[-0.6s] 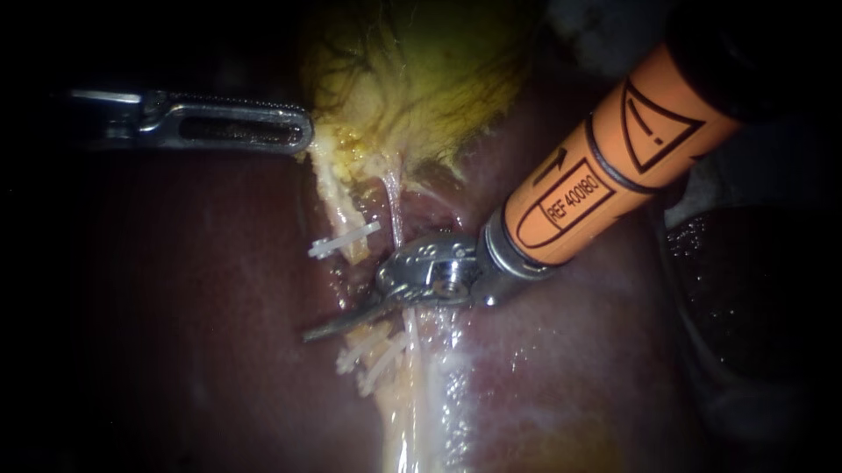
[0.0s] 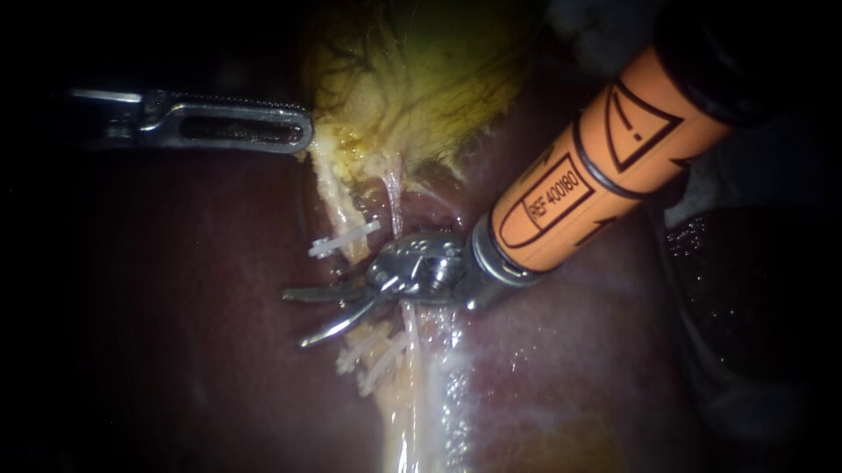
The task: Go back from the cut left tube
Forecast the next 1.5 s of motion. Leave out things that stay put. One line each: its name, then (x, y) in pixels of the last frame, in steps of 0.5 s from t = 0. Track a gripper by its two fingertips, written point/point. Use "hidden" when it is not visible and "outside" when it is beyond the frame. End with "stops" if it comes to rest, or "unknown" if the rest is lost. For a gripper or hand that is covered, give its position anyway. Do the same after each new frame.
right gripper (curved scissors): (283, 294)/(300, 346) (385, 285)/(389, 351) (489, 257)/(488, 335) (525, 242)/(525, 321)

